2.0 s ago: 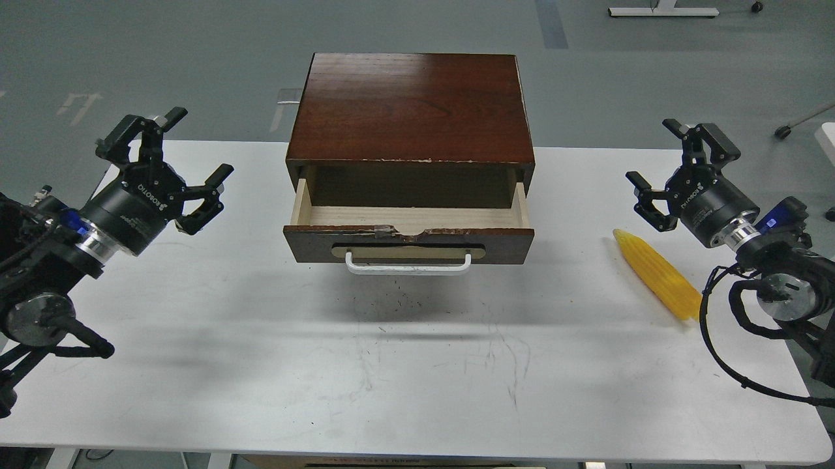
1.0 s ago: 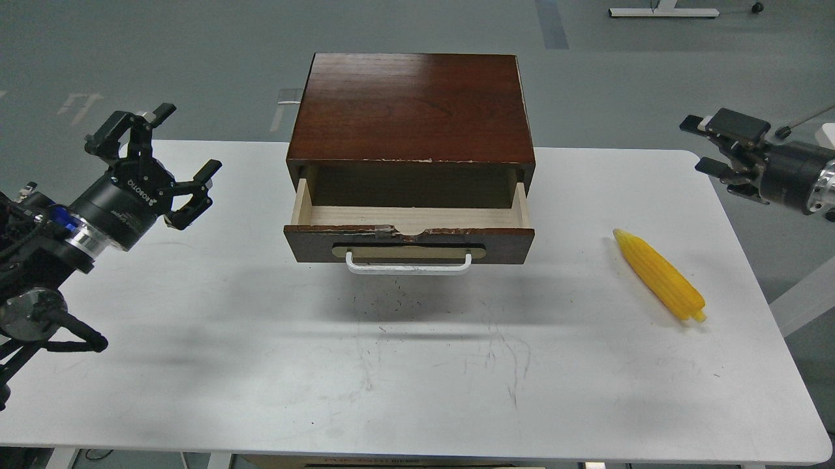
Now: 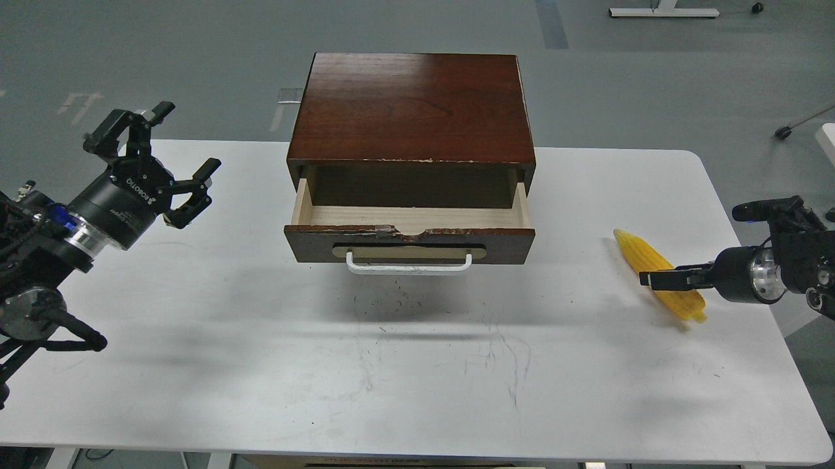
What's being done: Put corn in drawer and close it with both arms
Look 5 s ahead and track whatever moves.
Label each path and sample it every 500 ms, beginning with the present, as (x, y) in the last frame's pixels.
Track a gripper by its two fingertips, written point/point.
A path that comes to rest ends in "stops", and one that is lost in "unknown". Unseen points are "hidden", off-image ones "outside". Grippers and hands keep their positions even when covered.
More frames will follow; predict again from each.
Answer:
yellow corn cob: (660, 275) (650, 248) (581, 93) (429, 134) (415, 187) (415, 201) (420, 215) stops
robot's left gripper: (161, 100)/(210, 151) (162, 99)/(210, 150) (157, 93)/(206, 144) (147, 88)/(197, 140) (137, 82)/(188, 136) (139, 83)/(190, 136) (138, 81)/(189, 135) (141, 77)/(192, 131) (153, 85)/(202, 138) outside/(209, 49) (427, 230)/(409, 213)
robot's right gripper: (645, 276)/(679, 272) (656, 266)/(657, 266) (589, 108)/(589, 108) (452, 144)/(452, 143) (434, 202)/(435, 195) (434, 221)/(443, 177) (423, 144)/(450, 93) (581, 12)/(597, 49) (670, 102)/(642, 152) (657, 124)/(629, 173) (667, 126)/(640, 174)

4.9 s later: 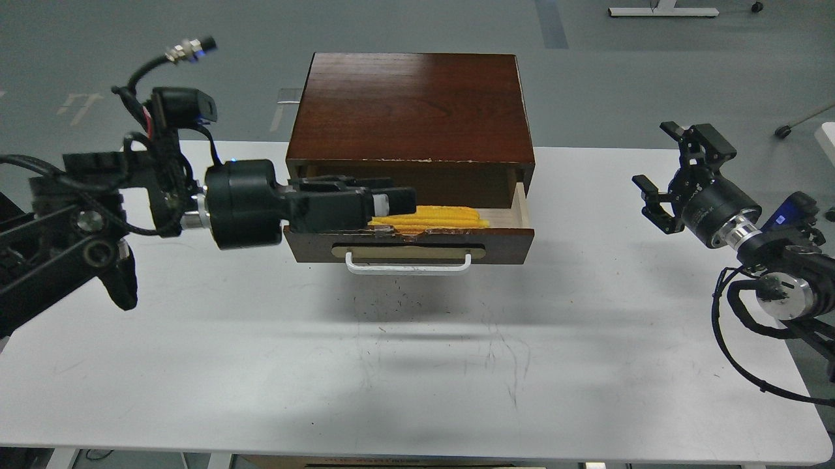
yellow corn cob: (421, 219) (421, 219) (421, 219) (421, 219) (421, 219) (421, 219) (420, 208) (420, 196) (420, 182) hidden hidden
wooden drawer with white handle: (410, 224) (410, 224) (410, 224) (410, 224) (410, 224) (410, 224) (410, 213) (409, 200) (409, 187) (410, 177) (410, 169)
robot's left gripper: (414, 202)/(398, 192) (446, 326)/(440, 321) (421, 302)/(421, 302) (408, 280)/(408, 280) (404, 273)/(404, 273) (405, 276)/(405, 276) (404, 264)/(404, 264) (400, 245)/(400, 245) (386, 225)/(386, 225) (372, 216)/(372, 216) (366, 205)/(366, 205)
robot's right gripper: (666, 126)/(639, 174) (668, 135)/(642, 183) (664, 137)/(638, 185) (664, 143)/(638, 191) (664, 143)/(638, 191) (665, 145)/(640, 192) (664, 149)/(639, 196) (666, 156)/(641, 203) (668, 163)/(643, 209) stops

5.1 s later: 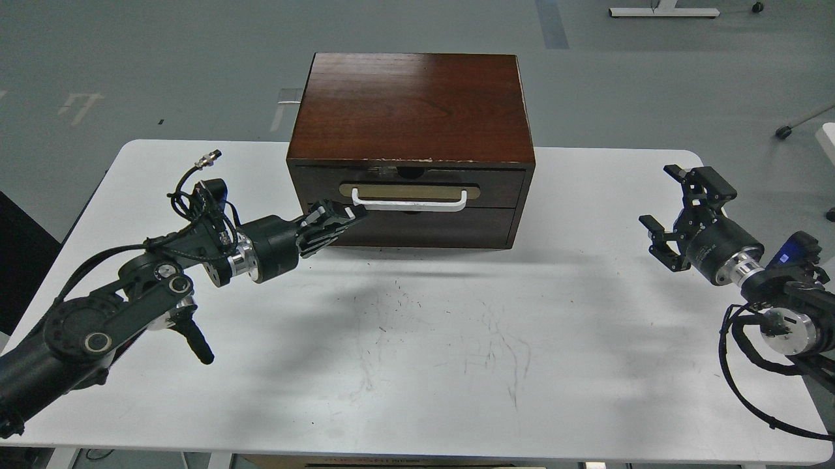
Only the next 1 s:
robot's left gripper: (366, 204)/(366, 204) (370, 230)/(370, 230) (254, 70)/(291, 129)
robot's right gripper: (669, 168)/(645, 214) (671, 167)/(646, 213) (678, 147)/(649, 194)

